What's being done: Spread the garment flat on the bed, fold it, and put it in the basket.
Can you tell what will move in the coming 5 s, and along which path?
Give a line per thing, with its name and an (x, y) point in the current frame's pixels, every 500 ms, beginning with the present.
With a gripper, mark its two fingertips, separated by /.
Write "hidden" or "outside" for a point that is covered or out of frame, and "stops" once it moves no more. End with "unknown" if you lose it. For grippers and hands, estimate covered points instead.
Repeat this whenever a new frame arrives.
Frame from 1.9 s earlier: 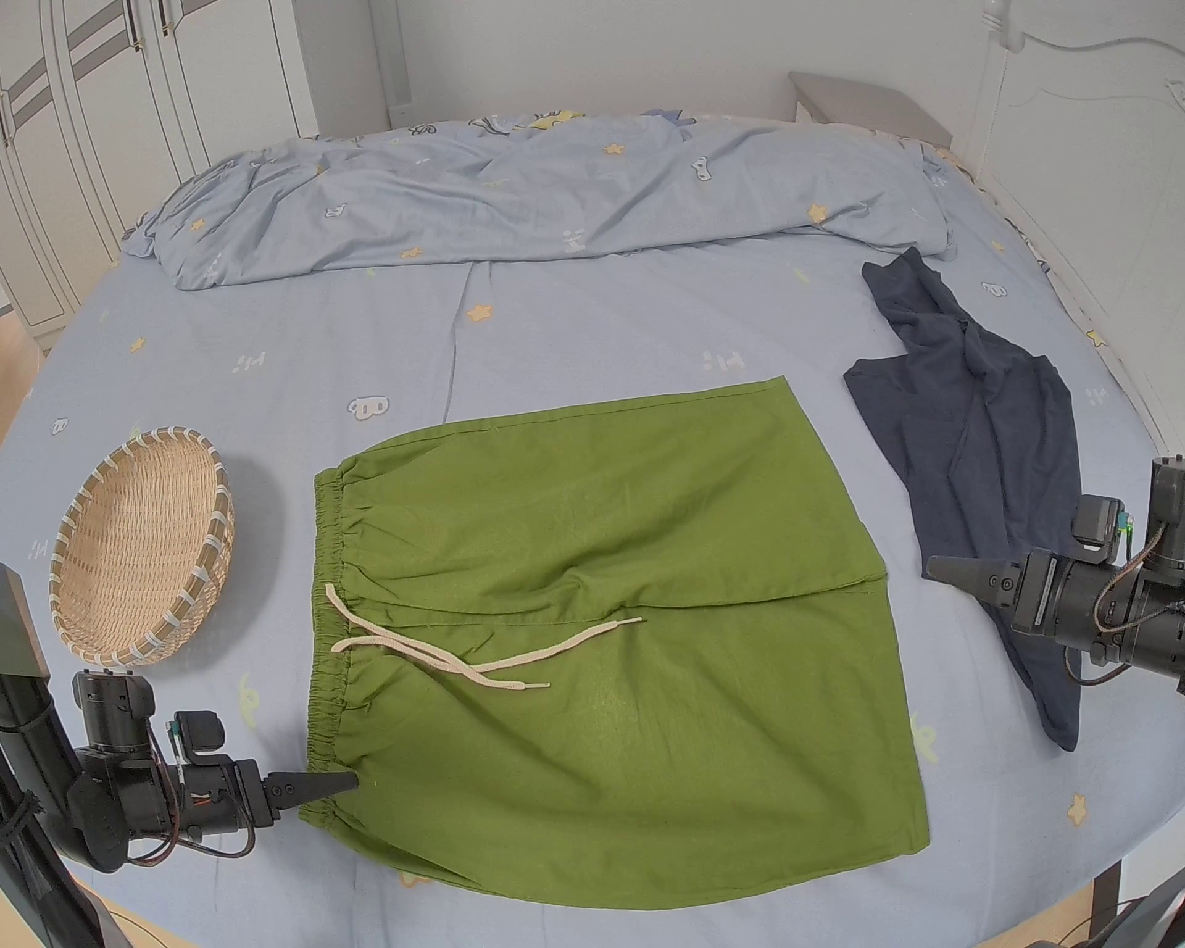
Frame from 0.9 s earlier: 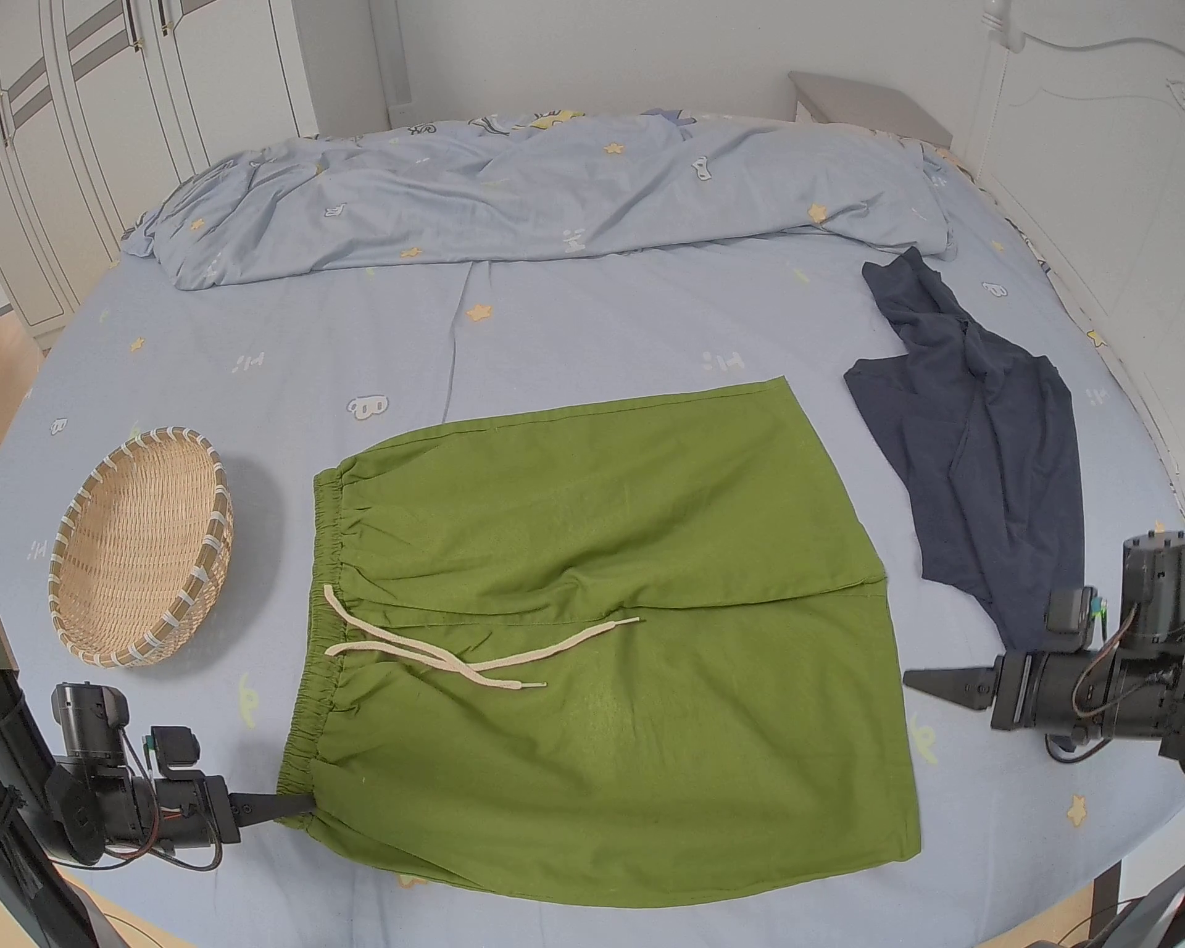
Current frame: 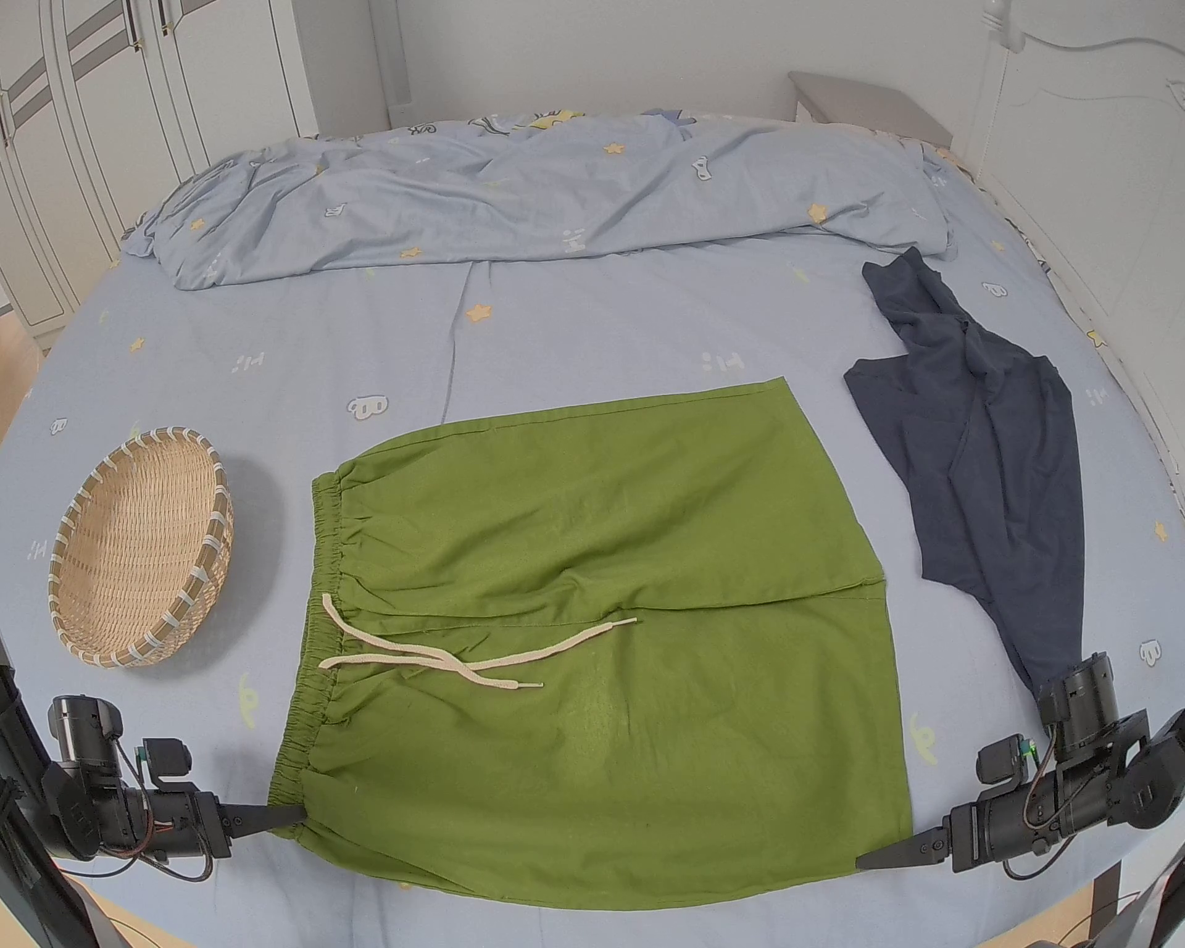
green shorts: (609, 657) (608, 656) (610, 657) (613, 654) (603, 604) (592, 543) (592, 508) (597, 499) (608, 492) (612, 497) (602, 503)
robot's left gripper: (294, 805)/(297, 806) (296, 800)/(299, 801) (296, 801)/(298, 801) (299, 803)/(301, 804) (297, 733)/(300, 730) (268, 549)/(271, 542) (258, 468)/(261, 459) (264, 460)/(268, 452) (269, 480)/(273, 472) (268, 482)/(271, 475) (267, 469)/(271, 461)
robot's right gripper: (853, 867)/(900, 856) (831, 841)/(875, 829) (871, 862)/(874, 861) (884, 849)/(887, 848) (888, 756)/(891, 755) (900, 530)/(904, 531) (892, 416)/(896, 417) (870, 382)/(874, 384) (872, 354)/(876, 356) (879, 356)/(883, 359) (877, 368)/(881, 370)

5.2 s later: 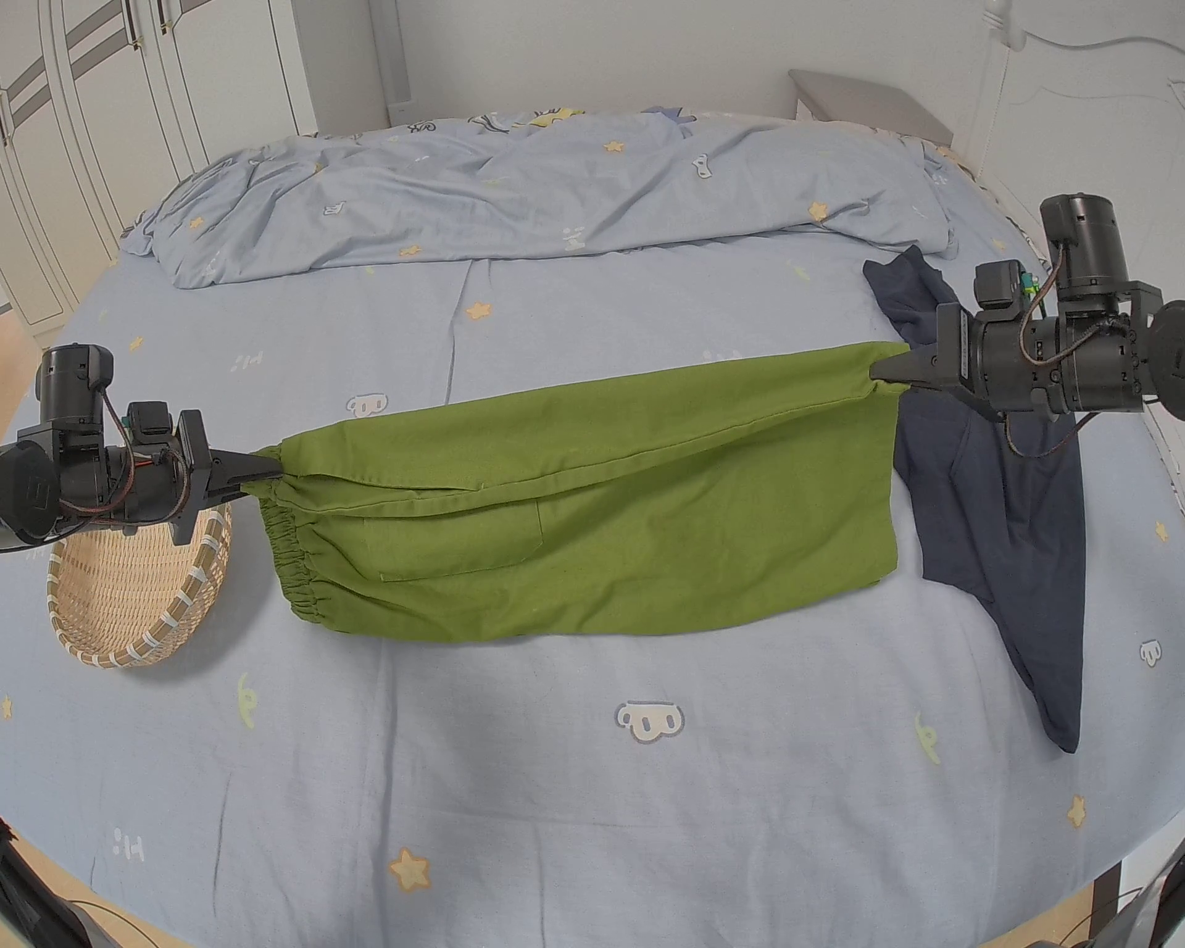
robot's left gripper: (268, 465)/(271, 458) (277, 467)/(280, 460) (284, 456)/(288, 449) (290, 462)/(294, 456) (295, 464)/(298, 458) (298, 475)/(311, 451) (322, 455)/(353, 394) (327, 403)/(351, 336) (298, 429)/(321, 358) (272, 449)/(302, 400) (303, 508)/(343, 462)
robot's right gripper: (867, 379)/(871, 381) (858, 404)/(862, 406) (852, 410)/(857, 412) (845, 427)/(850, 428) (831, 434)/(836, 436) (811, 444)/(835, 451) (780, 460)/(844, 478) (797, 467)/(863, 484) (813, 477)/(876, 492) (822, 516)/(885, 525) (818, 520)/(882, 528)

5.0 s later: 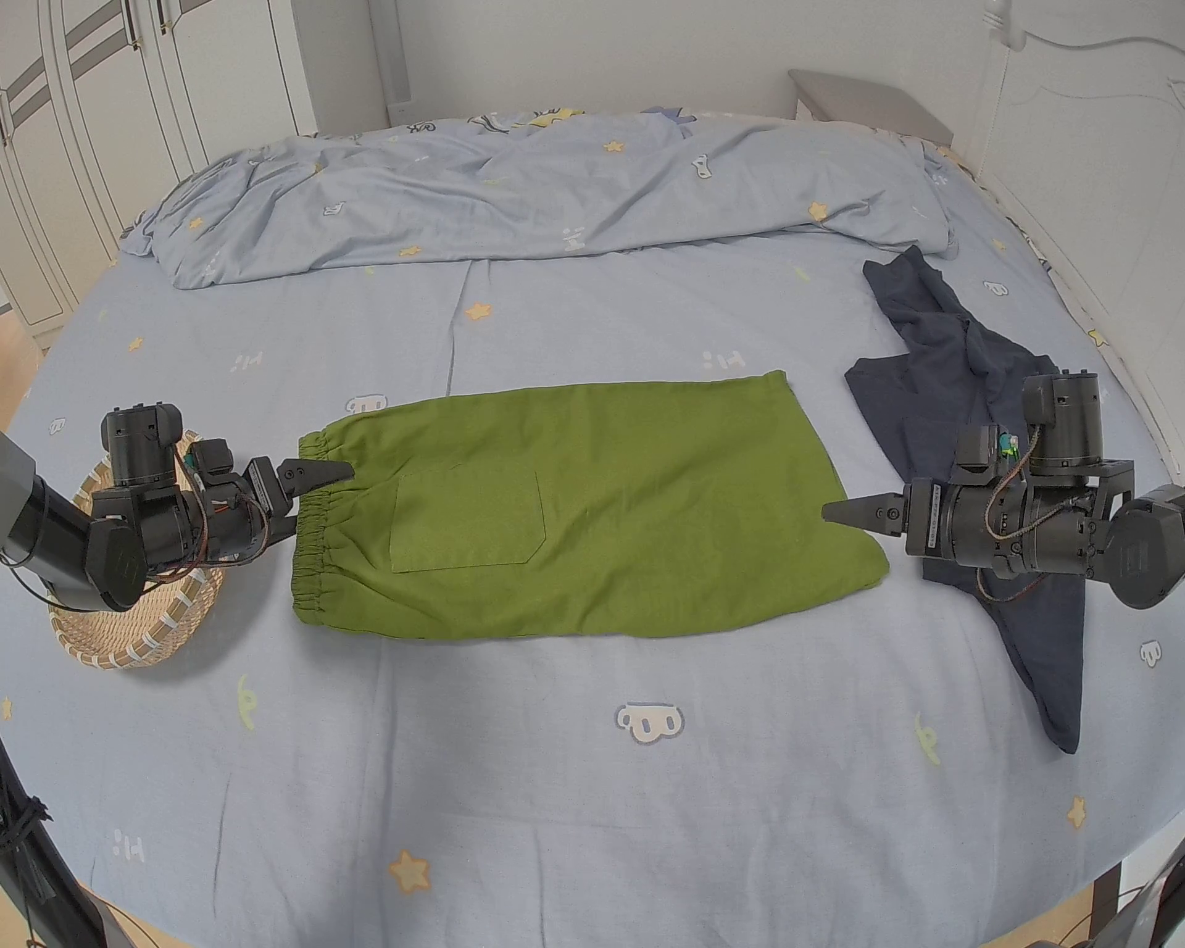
green shorts: (580, 511) (580, 511) (580, 511) (580, 511) (572, 506) (568, 504) (567, 504) (567, 503) (567, 501) (573, 530) (577, 610)
robot's left gripper: (303, 508)/(343, 462) (300, 521)/(341, 476) (329, 532)/(364, 480) (340, 520)/(362, 486) (340, 485)/(346, 476) (333, 472)/(338, 462) (334, 472)/(340, 462) (335, 472)/(341, 462) (334, 470)/(340, 461) (328, 481)/(334, 471) (305, 587)/(312, 580)
robot's right gripper: (818, 520)/(882, 528) (813, 526)/(877, 533) (816, 524)/(880, 533) (817, 524)/(881, 532) (828, 494)/(887, 514) (813, 511)/(867, 538) (801, 532)/(847, 560) (799, 541)/(841, 567) (840, 546)/(844, 549) (863, 534)/(867, 536) (884, 696)/(887, 697)

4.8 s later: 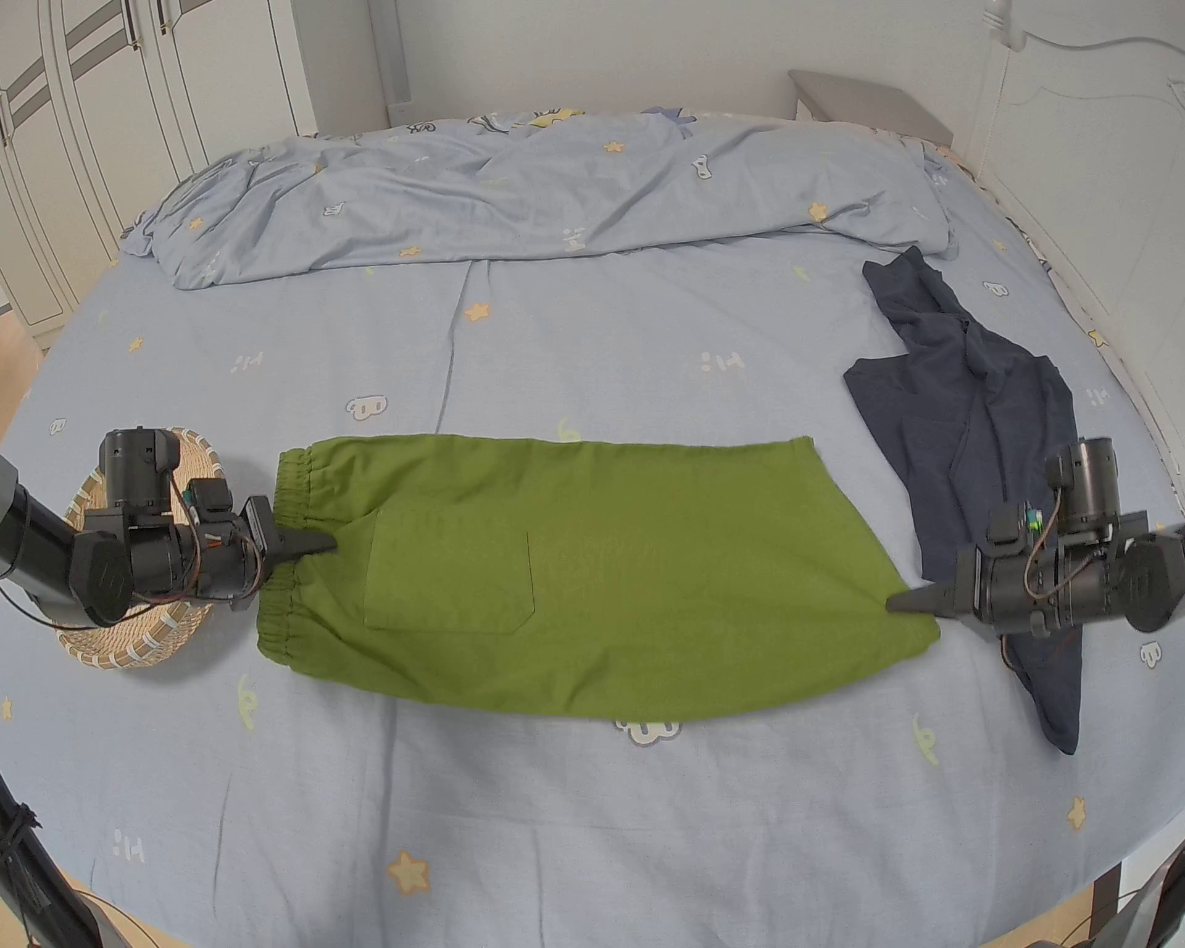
green shorts: (583, 576) (567, 660) (552, 712) (538, 715) (500, 718) (464, 714) (474, 708) (537, 716) (568, 726) (588, 735) (595, 741)
robot's left gripper: (319, 541)/(326, 532) (275, 641)/(283, 636) (259, 644)/(266, 638) (249, 632)/(256, 626) (206, 625)/(216, 620) (177, 585)/(189, 583) (251, 582)/(268, 580) (410, 607)/(432, 598) (542, 648)/(565, 637) (608, 678)/(632, 667) (616, 695)/(724, 643)
robot's right gripper: (885, 608)/(888, 610) (870, 771)/(874, 770) (861, 792)/(868, 791) (861, 695)/(909, 697) (896, 597)/(947, 607) (903, 579)/(955, 589) (897, 585)/(951, 594) stops

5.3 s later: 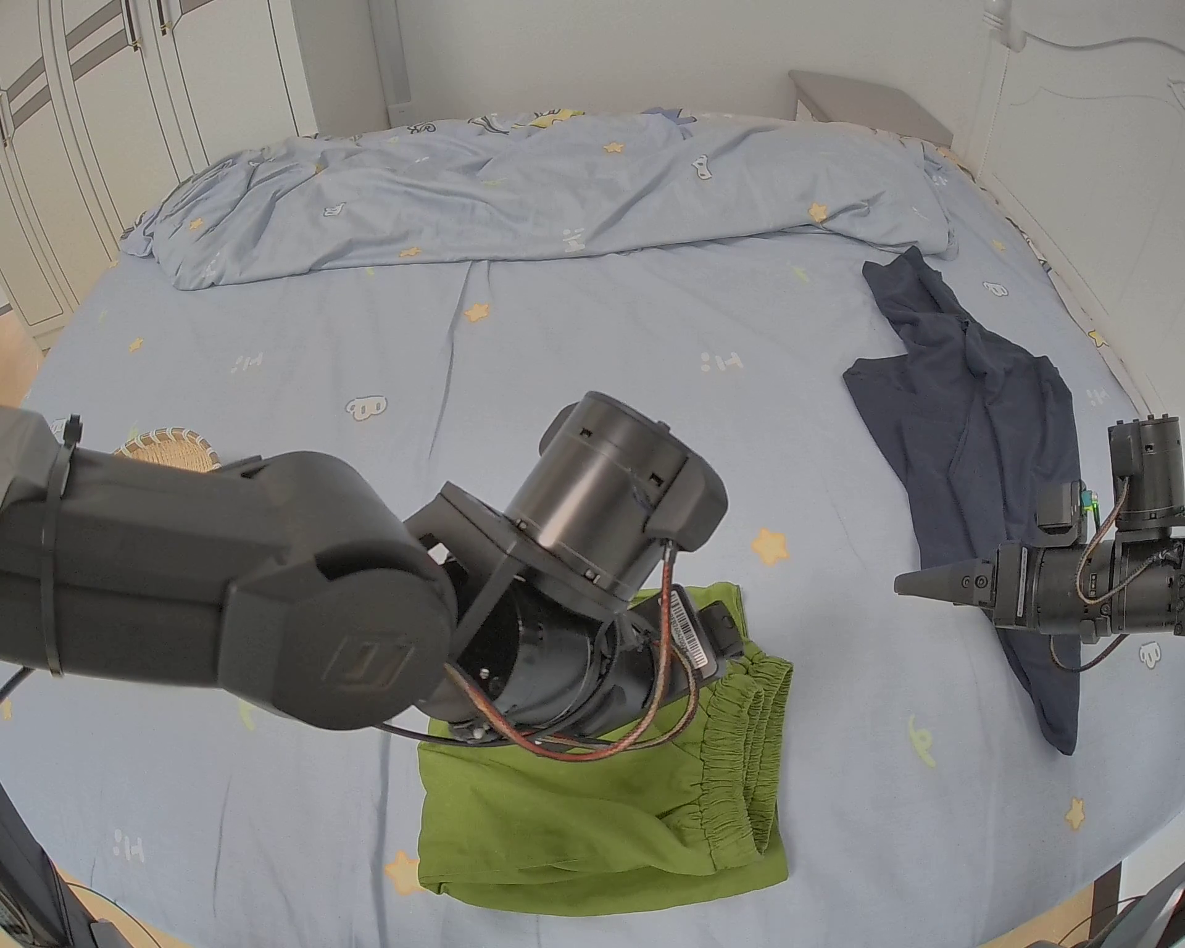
green shorts: (596, 744) (598, 744) (598, 744) (598, 746) (603, 745) (617, 750) (592, 750) (501, 673) (467, 660) (490, 682) (484, 661)
robot's left gripper: (608, 703)/(737, 636) (447, 691)/(543, 635) (397, 687)/(461, 649) (427, 745)/(495, 718) (490, 736)/(555, 732) (518, 757)/(564, 751) (509, 765)/(516, 763) (425, 629)/(432, 625) (414, 620)/(422, 616) (449, 658)/(457, 656) (461, 664)/(470, 666)
robot's right gripper: (891, 591)/(946, 599) (860, 621)/(917, 620) (837, 657)/(896, 645) stops

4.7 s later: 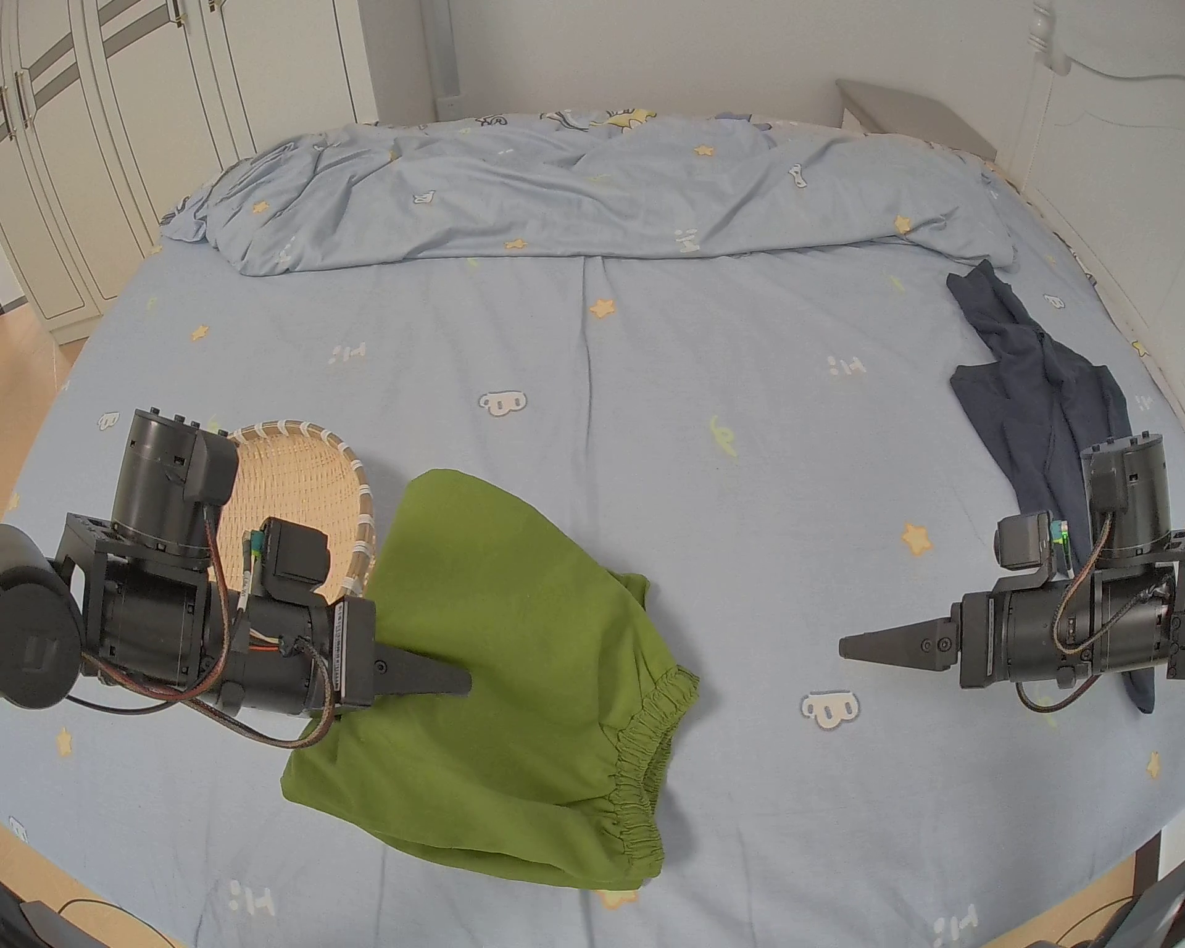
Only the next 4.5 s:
green shorts: (494, 691) (478, 641) (355, 467) (318, 513) (296, 545) (294, 557) stops
robot's left gripper: (456, 670)/(464, 668) (456, 610)/(464, 612) (306, 380)/(312, 380) (207, 364)/(210, 361) (228, 523)/(232, 520) (249, 540)/(255, 537) (215, 540)/(265, 507) (138, 540)/(191, 520) (96, 643)/(148, 684) (61, 801)/(118, 861)
robot's right gripper: (836, 653)/(895, 642) (840, 650)/(899, 639) (843, 646)/(903, 636) (844, 644)/(904, 634) (848, 642)/(907, 630) (847, 644)/(907, 632) (848, 644)/(907, 632) (895, 621)/(948, 602) (1056, 773)/(1094, 687) (1080, 840)/(1134, 766)

